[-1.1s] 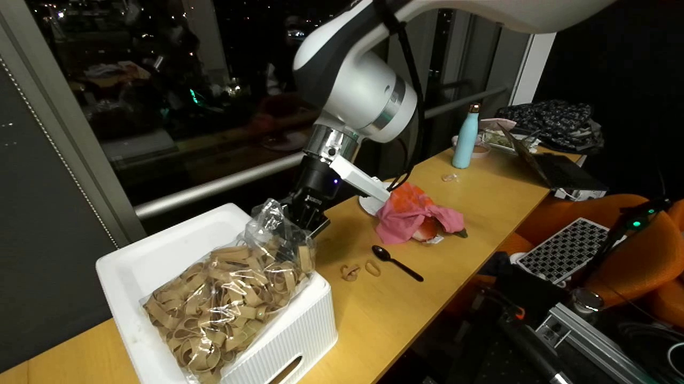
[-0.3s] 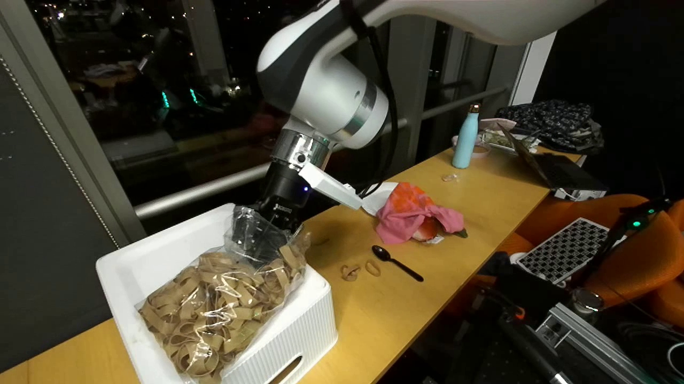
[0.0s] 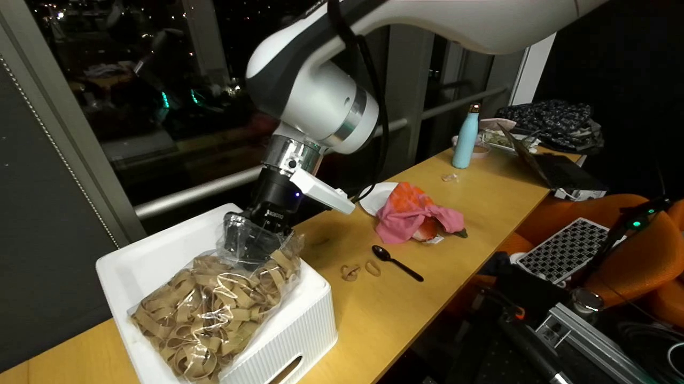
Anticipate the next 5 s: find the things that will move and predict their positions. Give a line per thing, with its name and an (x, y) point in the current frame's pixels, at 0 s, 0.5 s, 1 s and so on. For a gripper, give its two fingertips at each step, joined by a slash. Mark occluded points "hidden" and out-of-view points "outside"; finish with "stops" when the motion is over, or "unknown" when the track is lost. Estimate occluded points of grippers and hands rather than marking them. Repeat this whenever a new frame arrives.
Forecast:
clear plastic bag of rubber bands: (216, 302) (224, 294) (232, 286) (240, 278) (249, 274) (253, 272) (251, 273) (249, 274) (250, 272) stops
small bunch of tan rubber bands: (252, 268) (269, 255) (286, 243) (303, 232) (306, 237) (305, 239) (298, 238) (292, 237) (298, 233) (304, 233) (311, 230)
gripper: (250, 281)/(236, 281) (246, 282)/(244, 282) (278, 263)/(277, 263) (304, 231)/(302, 231) (314, 231)/(312, 231) (287, 252)/(285, 252) (287, 253)/(273, 253) (280, 251)/(278, 251) (295, 248)/(291, 248) (308, 247)/(283, 246) (311, 249)/(296, 249)

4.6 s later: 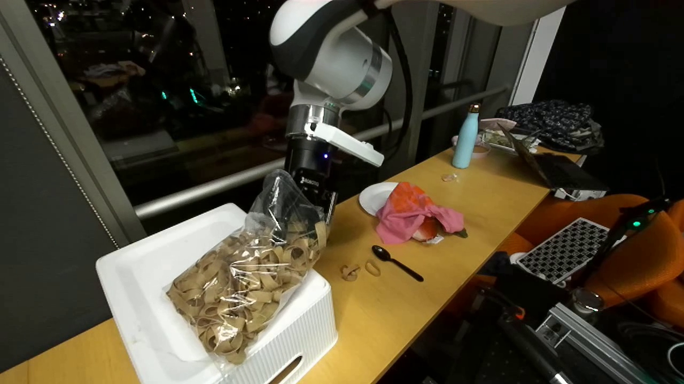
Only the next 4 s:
clear plastic bag of rubber bands: (251, 271) (256, 272) (262, 270) (269, 267) stops
small bunch of tan rubber bands: (305, 233) (313, 229) (325, 225) (339, 220) (341, 222) (350, 221) (366, 223) (376, 228) (386, 291)
gripper: (311, 247)/(282, 246) (311, 249)/(301, 248) (329, 236)/(327, 236) (342, 231)/(341, 231) (340, 231)/(339, 231) (350, 225)/(349, 226) (362, 230)/(361, 231) (373, 231)/(372, 232) (382, 224)/(367, 233)

